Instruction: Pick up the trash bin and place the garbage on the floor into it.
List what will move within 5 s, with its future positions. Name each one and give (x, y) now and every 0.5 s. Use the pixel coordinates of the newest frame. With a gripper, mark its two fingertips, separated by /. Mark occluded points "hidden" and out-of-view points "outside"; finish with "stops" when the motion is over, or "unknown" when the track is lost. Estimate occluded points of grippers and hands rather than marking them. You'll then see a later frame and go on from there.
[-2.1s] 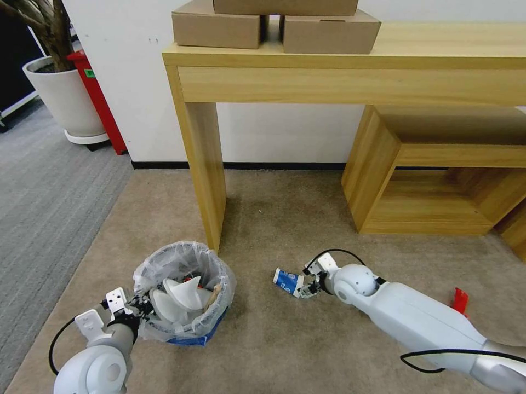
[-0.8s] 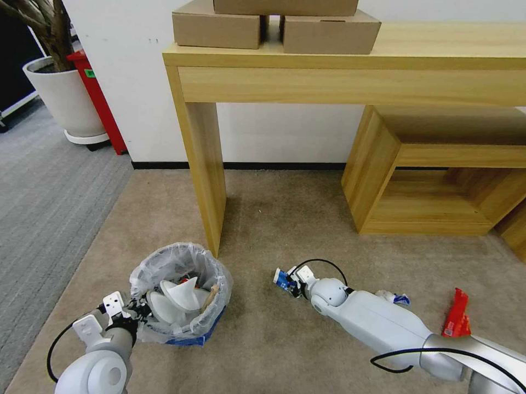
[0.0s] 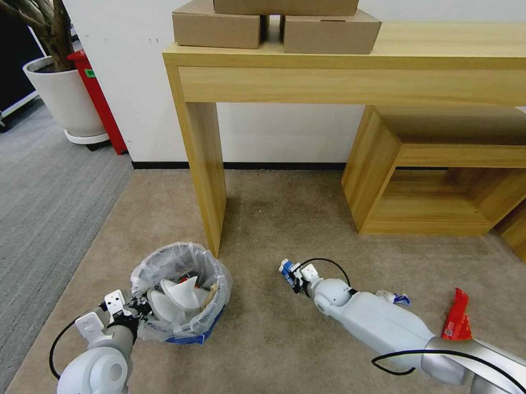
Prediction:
blue and white paper cup: (292, 275) (273, 231) (234, 216) (189, 244) (187, 261) (192, 265) (197, 269) (201, 274) (199, 276) (196, 271) (198, 269)
robot's left gripper: (147, 294)/(147, 294) (150, 292)/(150, 292) (149, 289)/(149, 289) (150, 286)/(150, 286) (152, 287)/(152, 287) (149, 289)/(150, 288) (151, 290)/(151, 290) (148, 291)/(148, 291) (145, 290)/(145, 290) (141, 285)/(141, 285) (142, 281)/(142, 281)
robot's right gripper: (292, 277)/(292, 277) (284, 226)/(284, 226) (236, 207)/(236, 207) (195, 251)/(195, 251) (188, 267)/(188, 267) (190, 270)/(185, 277) (200, 253)/(181, 277) (206, 236)/(180, 261) (235, 194)/(208, 208) (326, 141)/(297, 145) (438, 137)/(394, 140)

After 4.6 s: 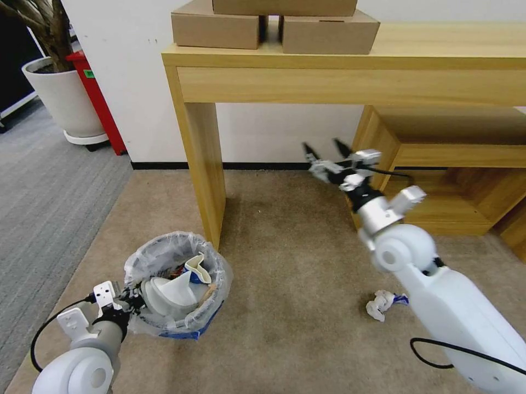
blue trash bin with plastic liner: (178, 285) (181, 284) (183, 284) (184, 284) (180, 285) (174, 285) (168, 286) (166, 288) (167, 288) stops
blue and white paper cup: (196, 269) (198, 269) (200, 269) (201, 270) (197, 270) (192, 270) (187, 271) (185, 272) (186, 272) stops
crumpled white and blue plastic wrapper: (385, 305) (375, 299) (365, 294) (333, 282) (303, 274) (287, 271) (271, 269) (265, 270) (265, 286) (265, 295) (265, 294)
crumpled red and white paper container: hidden hidden hidden (430, 369) (420, 360) (404, 346) (387, 332) (382, 328) (389, 350) (393, 363) (393, 362)
robot's left gripper: (140, 283)/(141, 283) (143, 281)/(143, 281) (148, 282)/(148, 282) (147, 282)/(147, 282) (145, 283)/(145, 283) (140, 284)/(140, 284) (132, 286)/(133, 286) (128, 288)/(128, 288) (129, 289)/(129, 289) (132, 289)/(132, 289) (135, 291)/(135, 290)
robot's right gripper: (351, 137)/(319, 141) (446, 145)/(401, 148) (439, 183)/(396, 181) (432, 190)/(390, 188) (422, 194)/(381, 192) (411, 195)/(371, 194) (398, 195)/(360, 194) (401, 196)/(363, 196) (400, 199)/(362, 198) (360, 242)/(329, 235) (308, 286)/(280, 281)

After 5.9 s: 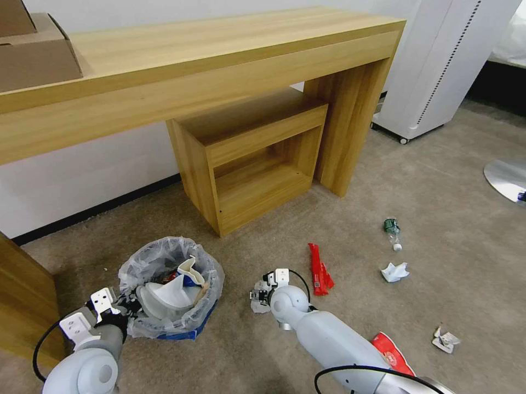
crumpled white and blue plastic wrapper: (265, 294) (265, 293) (271, 280) (271, 238) (238, 208) (195, 236) (184, 248) (173, 260) (171, 263) stops
robot's right gripper: (279, 293)/(253, 292) (271, 297)/(255, 298) (266, 294)/(265, 294) (292, 233)/(292, 233) (228, 218)/(228, 218) (199, 260)/(199, 260) (178, 269)/(177, 270) (184, 272)/(183, 273) (189, 273)/(189, 273) (189, 268)/(173, 281) (192, 260)/(164, 285)

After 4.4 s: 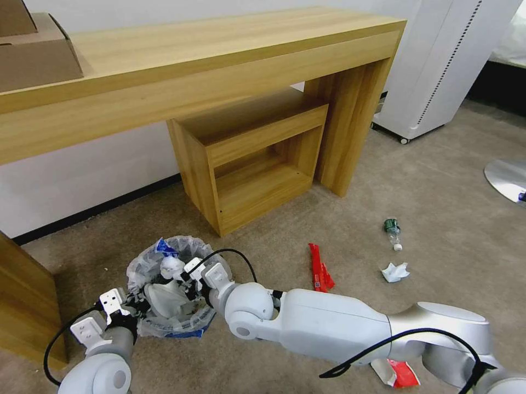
crumpled white and blue plastic wrapper: (171, 263) (169, 265) (180, 264) (184, 265) (187, 268) (189, 267) (192, 266) (193, 266) (192, 268) stops
robot's left gripper: (143, 289)/(143, 289) (144, 290)/(144, 290) (147, 289)/(147, 289) (148, 289)/(148, 289) (147, 286)/(147, 286) (145, 283)/(145, 283) (150, 281)/(150, 281) stops
robot's right gripper: (188, 269)/(176, 279) (195, 261)/(167, 285) (192, 259)/(163, 285) (182, 239)/(152, 268) (251, 159)/(218, 179) (339, 113)/(300, 123) (409, 117)/(366, 123) (417, 208)/(381, 200) (407, 286)/(370, 277) (426, 344)/(387, 348) (430, 355)/(395, 364)

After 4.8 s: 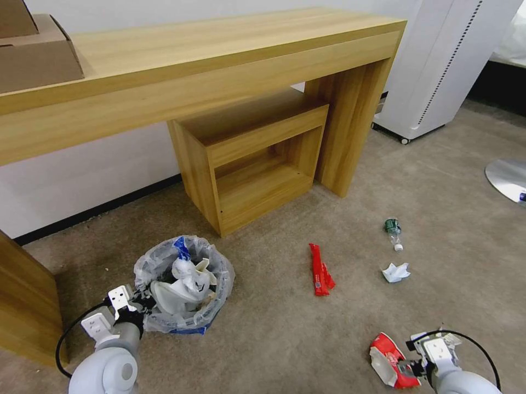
blue trash bin with plastic liner: (184, 285) (183, 283) (182, 283) (183, 283) (184, 284) (188, 284) (190, 291) (189, 299) stops
blue and white paper cup: (203, 273) (202, 272) (201, 272) (202, 273) (203, 273) (206, 273) (209, 280) hidden hidden (215, 286) (216, 284)
crumpled white and blue plastic wrapper: (189, 268) (188, 267) (187, 267) (188, 268) (189, 268) (192, 268) (194, 273) (194, 281) stops
crumpled red and white paper container: (393, 362) (393, 362) (393, 362) (381, 345) (351, 302) (293, 251) (234, 233) (198, 252) (190, 271) (194, 287) (194, 292)
robot's left gripper: (150, 285)/(150, 285) (150, 284)/(150, 284) (148, 284)/(148, 284) (150, 285)/(150, 284) (149, 285)/(149, 285) (153, 285)/(153, 285) (156, 288)/(156, 288) (151, 295)/(151, 295) (153, 297)/(153, 297) (154, 296)/(154, 296) (156, 294)/(156, 294)
robot's right gripper: (437, 351)/(400, 360) (406, 354)/(375, 363) (391, 359)/(370, 366) (383, 360)/(379, 362) (374, 352)/(374, 352) (312, 252)/(312, 252) (228, 230)/(228, 230) (199, 252)/(199, 252) (186, 284)/(186, 284) (193, 289)/(193, 289) (202, 278)/(191, 287)

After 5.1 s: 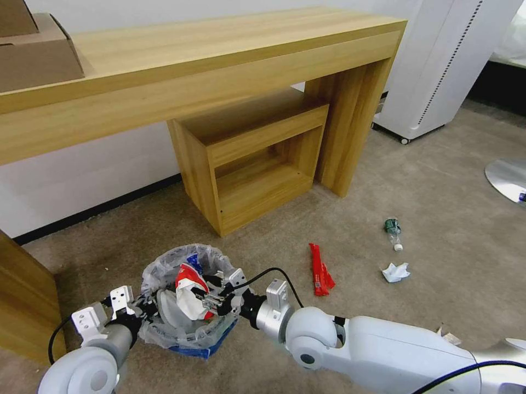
crumpled red and white paper container: (194, 292) (190, 296) (195, 290) (201, 284) (201, 282) (200, 281) (198, 286) (198, 287) stops
robot's right gripper: (205, 276)/(191, 287) (220, 267)/(191, 288) (227, 258)/(198, 277) (220, 270)/(191, 292) (207, 269)/(180, 296) (203, 265)/(176, 292) (205, 246)/(178, 271) (250, 204)/(221, 215) (314, 184)/(284, 185) (386, 179)/(352, 176) (413, 187)/(374, 184)

